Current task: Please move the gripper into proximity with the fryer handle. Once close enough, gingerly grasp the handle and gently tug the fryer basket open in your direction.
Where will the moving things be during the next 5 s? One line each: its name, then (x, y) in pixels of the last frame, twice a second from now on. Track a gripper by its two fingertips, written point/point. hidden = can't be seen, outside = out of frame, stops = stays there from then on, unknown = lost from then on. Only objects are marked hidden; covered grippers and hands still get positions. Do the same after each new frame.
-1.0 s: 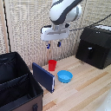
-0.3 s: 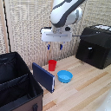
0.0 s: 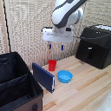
gripper: (62, 49)/(51, 48) (66, 48)/(55, 48) (69, 48)/(58, 47) (72, 48)/(63, 46) (77, 48)/(69, 45) (84, 44)/(76, 41) (88, 46)/(81, 43) (91, 51)/(83, 48) (91, 54)/(84, 51) (92, 55)/(84, 52) (91, 54)/(87, 53)

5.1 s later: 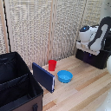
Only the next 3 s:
black air fryer basket: (91, 54) (91, 54) (89, 54) (88, 55) (87, 56) (84, 58) (82, 60)
gripper: (91, 54)/(87, 53) (90, 55)/(86, 54) (86, 57)/(83, 55) (84, 57)/(81, 56) (83, 58)/(79, 57) (80, 61)/(76, 60) (77, 63)/(71, 62)

